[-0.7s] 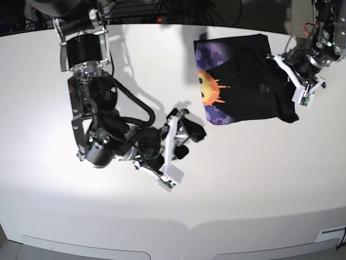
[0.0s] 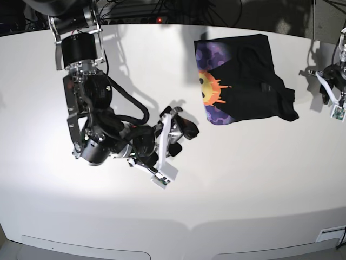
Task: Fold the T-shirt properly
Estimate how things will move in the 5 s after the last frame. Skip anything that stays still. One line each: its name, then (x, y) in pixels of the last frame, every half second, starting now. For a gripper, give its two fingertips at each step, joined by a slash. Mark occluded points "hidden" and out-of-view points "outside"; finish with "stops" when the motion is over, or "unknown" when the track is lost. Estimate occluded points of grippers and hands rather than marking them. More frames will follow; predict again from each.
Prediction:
black T-shirt with sun print: (242, 79) (242, 79) (242, 79) (243, 79) (249, 81) (270, 94) (243, 100) (209, 105) (212, 110) (213, 110) (211, 106)
left gripper: (197, 133)/(179, 149) (167, 144)/(149, 158) (138, 156)/(119, 166) (115, 165)/(95, 172) (115, 162)/(95, 170) (116, 156)/(96, 163) (116, 153)/(97, 161) (119, 151)/(104, 157) (132, 141)/(124, 145) (156, 125)/(151, 130) (168, 97)/(164, 102)
right gripper: (323, 92)/(325, 103) (303, 88)/(307, 96) (284, 84)/(290, 89) (274, 79)/(286, 81) (298, 71)/(330, 70) (289, 85)/(302, 86) (254, 95)/(261, 98) (235, 105)/(244, 110) (253, 114)/(264, 119) (258, 114)/(264, 117) (251, 119)/(255, 122)

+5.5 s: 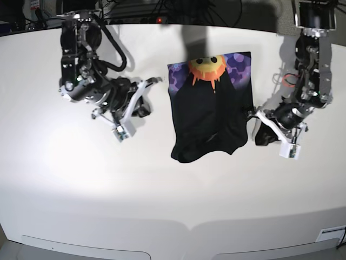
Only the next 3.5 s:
left gripper: (149, 113)/(142, 116) (86, 108)/(79, 110) (76, 55)/(69, 57) (68, 12)/(61, 14) outside outside outside outside
right gripper: (257, 142)/(264, 145) (281, 108)/(285, 110) outside outside outside outside outside outside

